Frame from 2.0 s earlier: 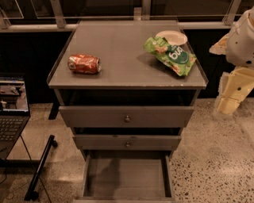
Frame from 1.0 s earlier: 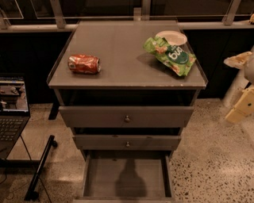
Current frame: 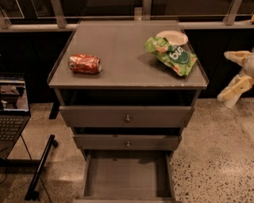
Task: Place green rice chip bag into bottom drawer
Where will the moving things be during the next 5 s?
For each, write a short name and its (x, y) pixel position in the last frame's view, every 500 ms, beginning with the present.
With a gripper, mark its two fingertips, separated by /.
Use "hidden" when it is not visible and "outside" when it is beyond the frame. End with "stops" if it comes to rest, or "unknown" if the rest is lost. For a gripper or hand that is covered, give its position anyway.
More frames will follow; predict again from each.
green rice chip bag: (171, 56) (171, 56) (171, 56) (170, 55) (168, 54) (167, 52) (166, 52) (166, 52) (166, 52) (166, 54) (176, 61)
robot gripper: (225, 54)/(219, 98) (225, 52)/(217, 95) (214, 49)/(207, 91) (199, 46)/(194, 85) (188, 44)/(184, 80) (177, 43)/(173, 76) (174, 42)/(169, 74) (174, 44)/(167, 71) (174, 44)/(167, 71) (175, 46)/(168, 69) (181, 52)/(179, 59)

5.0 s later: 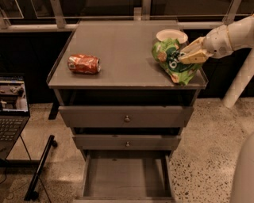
green rice chip bag: (176, 61) (180, 66) (179, 77) (182, 86) (184, 96) (186, 102) (185, 101) (184, 121) (182, 143) (178, 159) (177, 165)
robot gripper: (181, 52)/(179, 59) (185, 56)/(183, 61) (185, 66)/(184, 71) (188, 76)/(187, 81) (191, 87)/(190, 91) (193, 94)/(192, 98) (193, 93)/(191, 97) (193, 115)/(191, 119) (190, 139)/(188, 143) (185, 156)/(183, 160) (184, 162)/(182, 166)

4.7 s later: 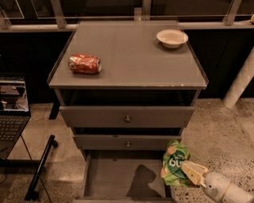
green rice chip bag: (177, 164) (178, 165) (179, 167) (178, 170) (173, 172) (168, 171) (164, 170) (160, 169) (160, 170) (160, 171) (160, 172)
robot gripper: (184, 162)/(182, 165) (184, 163)/(182, 166) (185, 166)/(183, 169) (184, 169)/(182, 171) (178, 170)/(176, 172) (174, 168)/(172, 171) (169, 167)/(167, 169) (165, 165)/(164, 168) (164, 166)/(163, 169) stops

